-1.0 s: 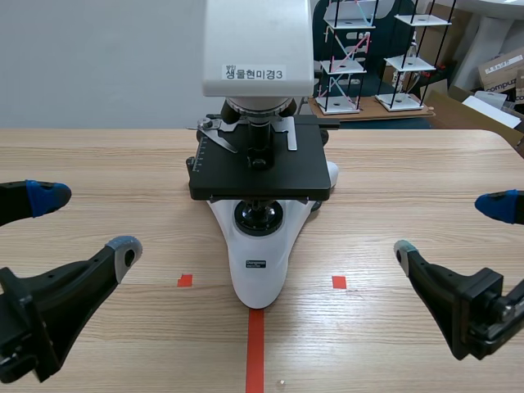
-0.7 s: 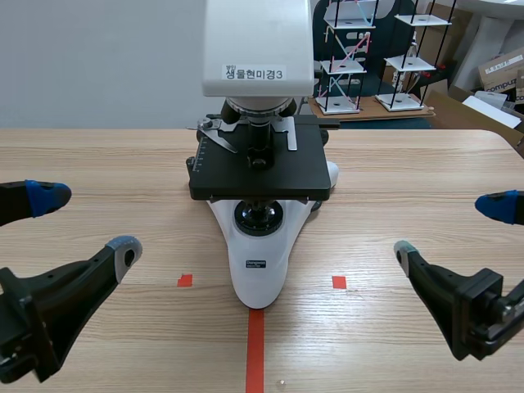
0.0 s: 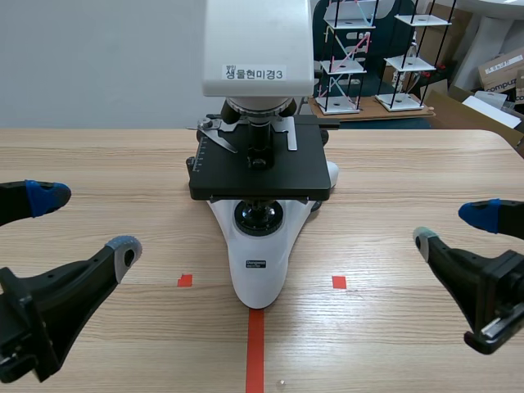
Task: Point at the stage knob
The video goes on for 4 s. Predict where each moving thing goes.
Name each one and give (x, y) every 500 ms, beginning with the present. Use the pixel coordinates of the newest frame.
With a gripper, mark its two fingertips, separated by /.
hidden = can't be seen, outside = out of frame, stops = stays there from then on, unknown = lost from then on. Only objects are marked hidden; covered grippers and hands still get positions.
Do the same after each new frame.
robot's right gripper: (437, 233)/(473, 214) (441, 213)/(443, 212) (389, 188)/(392, 187) (355, 178)/(357, 177) stops

